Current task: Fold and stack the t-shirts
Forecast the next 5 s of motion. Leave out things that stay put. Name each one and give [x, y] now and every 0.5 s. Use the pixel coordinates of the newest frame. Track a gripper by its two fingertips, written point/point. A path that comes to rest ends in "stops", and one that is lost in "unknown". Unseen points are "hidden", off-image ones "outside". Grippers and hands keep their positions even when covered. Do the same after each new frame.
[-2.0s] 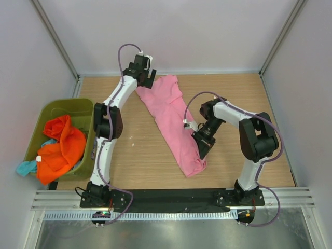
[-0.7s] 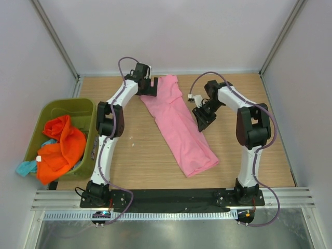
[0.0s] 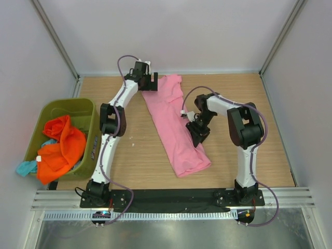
pink t-shirt: [174, 126] [165, 127] [160, 127] [160, 127] [160, 127] [161, 127] [162, 126] [166, 125] [170, 124] stops
robot's left gripper: [143, 89]/[157, 89] [146, 86]/[159, 86] [135, 82]/[150, 84] [134, 103]/[151, 106] [143, 129]/[158, 135] [146, 142]/[160, 148] [149, 146]/[162, 151] [154, 145]/[167, 149] [157, 140]/[171, 146] [144, 107]/[160, 108] [140, 156]/[152, 150]
robot's right gripper: [195, 147]/[198, 145] [178, 159]/[181, 157] [179, 160]/[182, 157] [184, 101]/[190, 97] [173, 96]/[179, 93] [172, 100]/[180, 97] [177, 97]/[185, 94] [182, 96]/[190, 93] [186, 95]/[194, 92] [198, 76]/[209, 77] [196, 156]/[204, 162]

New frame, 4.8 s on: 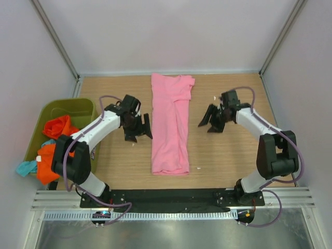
pink t-shirt: [171, 123] [171, 123] [171, 123] [171, 123] [171, 122] [171, 114] [172, 105] [172, 101] stops
robot's left gripper: [138, 141]/[152, 137] [142, 160]/[153, 153] [148, 166]/[157, 160] [151, 167]/[157, 163] [154, 167]/[155, 166] [159, 136]/[159, 136] [156, 111]/[156, 111] [150, 99]/[159, 95] [148, 124]/[157, 119] [155, 128]/[163, 123] [156, 129]/[162, 125]
robot's right gripper: [199, 126]/[207, 131] [190, 160]/[198, 166] [184, 164]/[191, 168] [184, 168]/[189, 171] [185, 168]/[185, 168] [192, 143]/[192, 143] [189, 108]/[189, 108] [186, 98]/[194, 102] [192, 121]/[199, 127] [187, 123]/[193, 129] [185, 126]/[190, 130]

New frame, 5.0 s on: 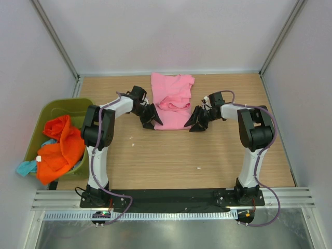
pink t-shirt: [172, 101] [172, 101] [173, 102] [174, 105] [174, 102] [175, 98] [175, 100] [175, 100] [175, 101] [176, 102] [180, 101]
robot's left gripper: [156, 129]/[162, 124] [158, 129]/[159, 129] [162, 120]/[162, 120] [162, 122]/[162, 122] [161, 101]/[161, 101] [148, 88]/[160, 86] [145, 102]/[155, 99] [165, 88]/[170, 84] [180, 108]/[184, 104] [178, 110]/[183, 105] [177, 110]/[181, 105]
robot's right gripper: [185, 126]/[190, 130] [187, 125]/[188, 126] [189, 116]/[189, 116] [191, 121]/[191, 121] [188, 100]/[188, 100] [186, 86]/[194, 91] [184, 90]/[191, 94] [189, 92]/[197, 97] [190, 98]/[196, 103] [187, 98]/[192, 104] [186, 105]/[187, 105]

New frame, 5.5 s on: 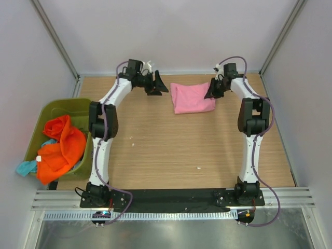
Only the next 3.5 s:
pink t-shirt: [193, 98] [231, 94] [245, 90] [246, 87] [249, 86] stops
robot's left gripper: [162, 94]/[168, 91] [144, 93]/[151, 92] [152, 102]/[159, 102] [153, 105]/[161, 107] [154, 105]/[162, 108] [145, 94]/[160, 98] [129, 79]/[147, 81] [124, 77]/[143, 83]
robot's right gripper: [206, 98]/[207, 98] [245, 93]/[246, 93] [257, 92]/[258, 92] [260, 86]/[261, 86] [262, 84]/[266, 84] [249, 67]/[268, 66] [205, 81]/[222, 77] [213, 89]/[233, 88]

